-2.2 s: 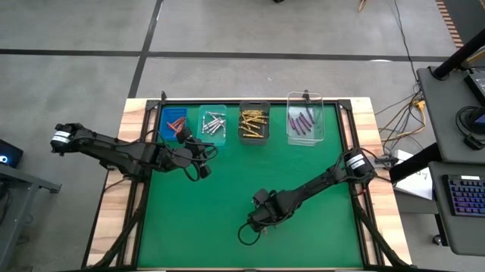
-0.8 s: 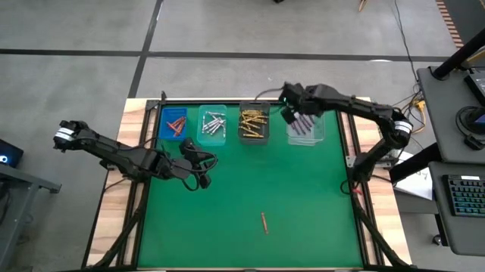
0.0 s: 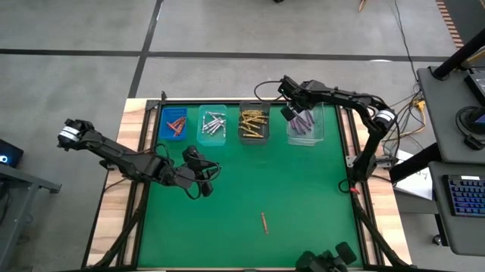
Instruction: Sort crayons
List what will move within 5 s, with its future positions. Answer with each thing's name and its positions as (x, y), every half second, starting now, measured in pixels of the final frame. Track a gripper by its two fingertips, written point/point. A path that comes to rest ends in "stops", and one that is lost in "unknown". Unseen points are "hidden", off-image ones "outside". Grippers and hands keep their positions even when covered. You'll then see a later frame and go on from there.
robot's left gripper: (219, 164)/(220, 167) (223, 168)/(224, 171) (241, 192)/(241, 196) (256, 215)/(254, 218) (265, 222)/(263, 225) (266, 217)/(261, 223) (266, 219)/(261, 225) (262, 221)/(262, 222) (236, 190)/(236, 190) (200, 135)/(200, 135) (169, 116)/(169, 116)
robot's right gripper: (300, 105)/(301, 104) (292, 106)/(294, 105) (280, 152)/(280, 150) (286, 209)/(286, 207) (289, 219)/(288, 217) (288, 220)/(288, 218) (288, 220)/(288, 218) (288, 220)/(288, 218) (287, 218)/(287, 216) (286, 218)/(286, 216) (282, 211)/(282, 209)

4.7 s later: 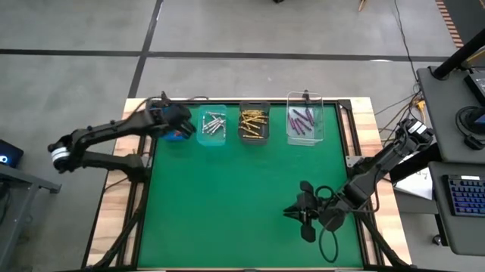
robot's left gripper: (180, 117)/(180, 117) (169, 115)/(169, 115) (170, 120)/(172, 120) (172, 118)/(175, 119) (198, 139)/(199, 142) (190, 146)/(190, 148) (176, 139)/(177, 141) (183, 145)/(183, 147) (190, 152)/(191, 154) stops
robot's right gripper: (284, 215)/(284, 213) (281, 210)/(281, 208) (281, 210)/(281, 208) (280, 208)/(281, 206) (271, 195)/(271, 193) (284, 173)/(284, 170) (299, 161)/(299, 159) (313, 158)/(313, 156) (312, 162)/(312, 160) (305, 171)/(305, 171) (304, 172)/(304, 172)

